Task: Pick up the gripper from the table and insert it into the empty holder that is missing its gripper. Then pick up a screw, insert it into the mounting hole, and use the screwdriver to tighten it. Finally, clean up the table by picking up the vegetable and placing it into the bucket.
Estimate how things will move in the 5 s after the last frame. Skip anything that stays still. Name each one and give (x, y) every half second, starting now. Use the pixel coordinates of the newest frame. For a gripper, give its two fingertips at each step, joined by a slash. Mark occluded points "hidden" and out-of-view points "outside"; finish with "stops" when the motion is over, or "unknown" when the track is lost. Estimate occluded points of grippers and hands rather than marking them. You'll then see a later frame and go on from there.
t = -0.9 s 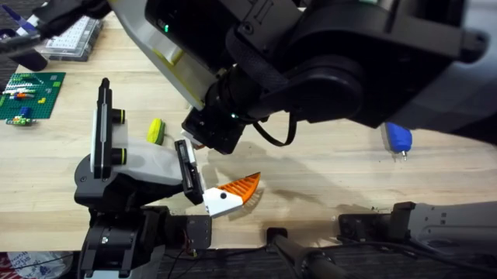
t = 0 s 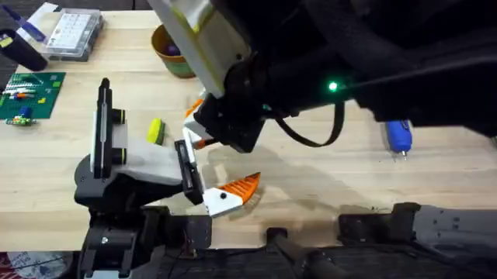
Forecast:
right gripper: (186, 117)/(191, 112) (190, 120)/(195, 115) (194, 119)/(199, 111) (186, 129)/(191, 122) (186, 127)/(191, 122) (186, 126)/(191, 120) (187, 125)/(192, 119) (189, 126)/(194, 120) (189, 130)/(198, 119) (189, 134)/(203, 117) (180, 139)/(213, 96)

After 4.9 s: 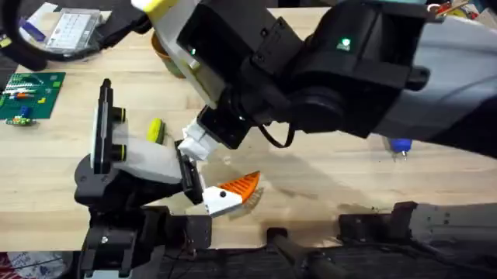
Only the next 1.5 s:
white and orange gripper finger: (212, 134) (212, 134) (215, 140) (219, 150)
left gripper: (260, 170)/(243, 129) (260, 172)/(243, 130) (258, 165)/(246, 138) (253, 153)/(249, 147)
right gripper: (182, 139)/(213, 98) (175, 138)/(213, 85) (176, 122)/(220, 64) (186, 125)/(228, 68)

